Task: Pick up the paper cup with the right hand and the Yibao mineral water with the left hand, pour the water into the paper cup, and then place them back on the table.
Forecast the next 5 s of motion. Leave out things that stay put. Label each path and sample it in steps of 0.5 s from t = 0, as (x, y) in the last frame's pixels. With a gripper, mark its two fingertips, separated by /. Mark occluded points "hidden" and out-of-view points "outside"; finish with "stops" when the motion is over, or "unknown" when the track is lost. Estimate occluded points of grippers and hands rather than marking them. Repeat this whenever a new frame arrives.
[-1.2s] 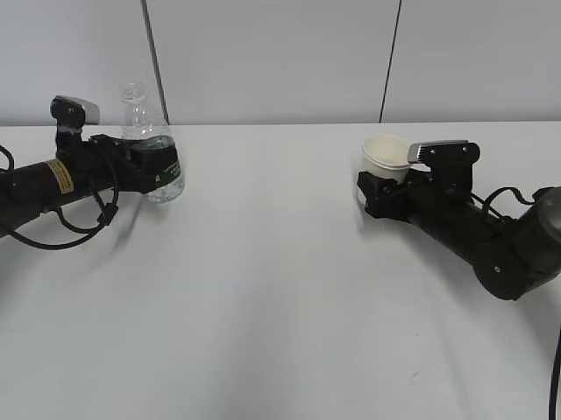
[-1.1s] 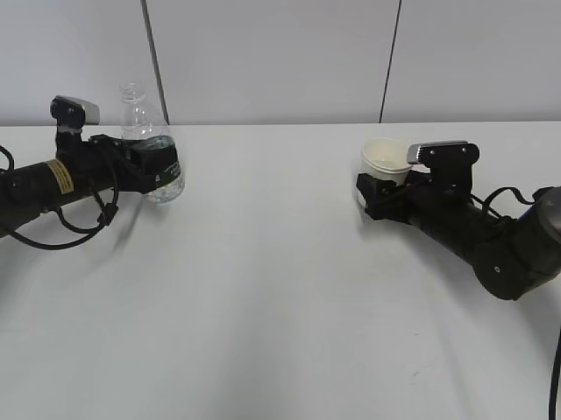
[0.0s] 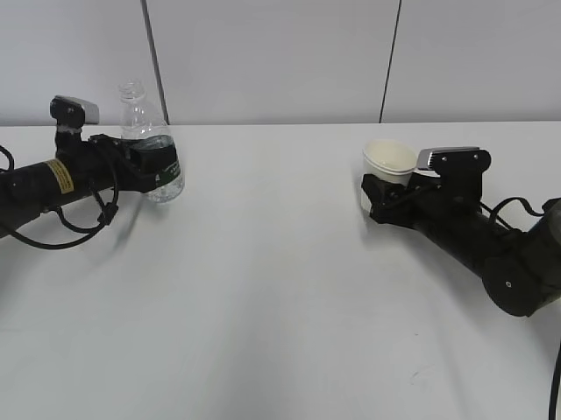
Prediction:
robot's left gripper: (160, 147)/(172, 153) (159, 147)/(172, 153) (159, 147)/(172, 153) (158, 147)/(171, 152) (158, 147)/(171, 152) (155, 146)/(180, 158) (150, 110)/(175, 123) (125, 55)/(155, 67) outside outside/(17, 12) outside/(12, 38)
robot's right gripper: (369, 182)/(400, 178) (367, 189)/(401, 185) (365, 196)/(402, 191) (375, 202)/(414, 196) (400, 202)/(443, 195) (408, 180)/(452, 172) (419, 164)/(464, 156) (433, 130)/(482, 121) (449, 70)/(500, 68) (474, 22)/(529, 22) (498, 21)/(556, 22)

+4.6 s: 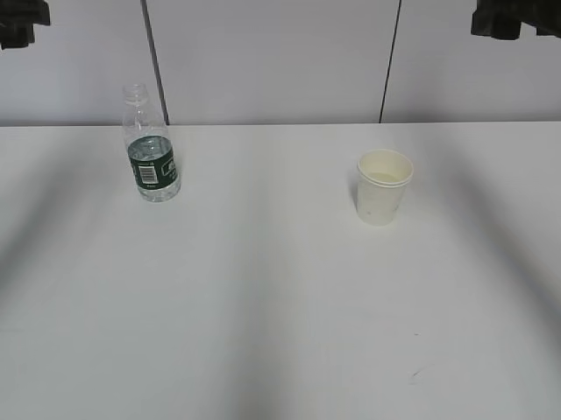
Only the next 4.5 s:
robot's left gripper: outside/(19, 28) outside/(13, 32) (6, 79)/(45, 80) outside/(9, 67) outside outside stops
robot's right gripper: (478, 24)/(534, 23) (501, 29)/(559, 30) (491, 64)/(551, 64) (506, 75)/outside outside outside stops

